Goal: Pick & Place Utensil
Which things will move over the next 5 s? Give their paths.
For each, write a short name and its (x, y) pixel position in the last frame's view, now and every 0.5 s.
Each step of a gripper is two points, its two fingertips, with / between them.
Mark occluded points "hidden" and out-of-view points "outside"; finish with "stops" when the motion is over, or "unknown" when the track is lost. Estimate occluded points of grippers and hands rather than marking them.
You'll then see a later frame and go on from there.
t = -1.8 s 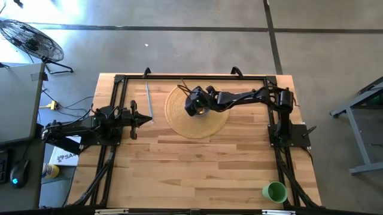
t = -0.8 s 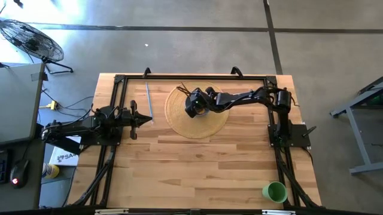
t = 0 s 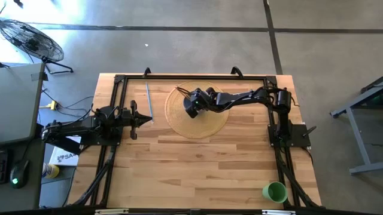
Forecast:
robot's right gripper: (194, 101)/(194, 101) (195, 102)/(195, 102) (199, 100)/(199, 100) (203, 101)/(203, 101) (200, 103)/(200, 103) (198, 100)/(198, 99) (203, 99)/(203, 99) (205, 102)/(205, 102) (205, 104)/(205, 104) (203, 105)/(203, 105) (202, 101)/(202, 101)

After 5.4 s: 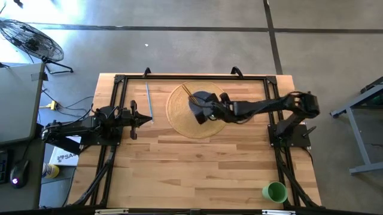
green plastic cup: (275, 192) (275, 192) (275, 192) (275, 192) (275, 192) (275, 192) (275, 192) (276, 192) (277, 192) (263, 182) (250, 172)
robot's right gripper: (203, 104)/(203, 104) (211, 133)/(211, 133) (226, 166)/(226, 166) (243, 178)/(244, 176) (252, 181)/(258, 173) (253, 190)/(263, 179) (261, 194)/(270, 182) (267, 198)/(275, 185) (270, 200)/(278, 186) (260, 194)/(269, 183) (237, 174)/(249, 168)

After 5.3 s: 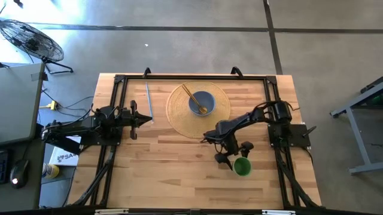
green plastic cup: (242, 166) (242, 164) (242, 164) (242, 164) (242, 164) hidden (242, 164) (241, 164) (240, 164) (230, 164) (223, 163)
robot's right gripper: (233, 170)/(245, 164) (234, 168)/(245, 162) (230, 166)/(241, 159) (221, 166)/(233, 158) (217, 158)/(228, 147) (231, 179)/(243, 166) (250, 190)/(262, 178) (247, 190)/(257, 178) (239, 178)/(248, 165) (224, 172)/(232, 159) (216, 171)/(224, 158)

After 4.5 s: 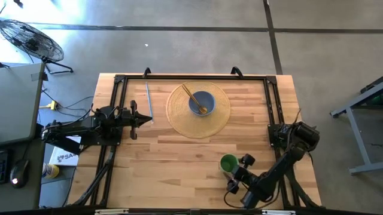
green plastic cup: (229, 164) (222, 163) (219, 157) (209, 153) (199, 152) (192, 151) (185, 149) (180, 147) (180, 146) (179, 147) (176, 153)
robot's right gripper: (224, 172)/(231, 158) (217, 172)/(224, 158) (213, 171)/(221, 158) (212, 166)/(220, 153) (205, 171)/(211, 155) (193, 163)/(199, 149) (189, 162)/(194, 149) (178, 155)/(184, 143) (181, 153)/(187, 142) (183, 152)/(186, 146) (183, 151)/(184, 150)

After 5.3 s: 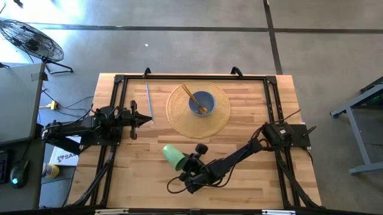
green plastic cup: (175, 156) (188, 152) hidden hidden hidden (215, 146) stops
robot's right gripper: (183, 153)/(183, 153) (205, 142)/(205, 142) (221, 143)/(221, 143) (220, 141)/(221, 140) (215, 141)/(218, 135) (224, 158)/(230, 146) (224, 171)/(232, 160) (219, 167)/(228, 155) (218, 165)/(228, 153) (216, 159)/(225, 147) (211, 156)/(217, 142)

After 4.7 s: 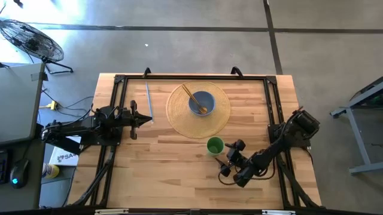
green plastic cup: (215, 146) (214, 145) (214, 145) (214, 145) (226, 115) (227, 86) (224, 82) (222, 84) stops
robot's right gripper: (214, 157)/(222, 144) (209, 155)/(214, 141) (207, 154)/(212, 140) (207, 152)/(213, 139) (215, 121)/(224, 109) (219, 89)/(229, 81) (217, 88)/(224, 79) (215, 92)/(221, 83) stops

